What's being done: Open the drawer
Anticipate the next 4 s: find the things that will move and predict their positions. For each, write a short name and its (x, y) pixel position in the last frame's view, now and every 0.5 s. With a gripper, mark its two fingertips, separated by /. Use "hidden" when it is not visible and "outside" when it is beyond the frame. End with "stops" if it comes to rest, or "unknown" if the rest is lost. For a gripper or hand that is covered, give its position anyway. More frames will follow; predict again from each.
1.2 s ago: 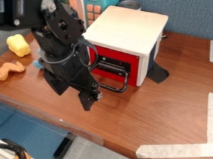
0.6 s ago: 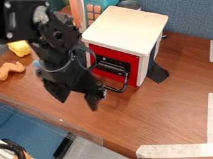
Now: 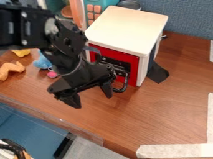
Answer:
red-fronted drawer with black handle: (118, 55) (118, 55) (118, 55) (118, 55) (116, 58) (114, 62) (110, 70) (106, 79) (103, 83)
black robot gripper: (79, 108)/(110, 98) (83, 107)/(108, 90) (86, 98)/(107, 81) (88, 93)/(108, 75) (89, 96)/(103, 83) (89, 100)/(97, 93) (85, 113)/(91, 106) (79, 126)/(86, 117) (75, 132)/(82, 123)

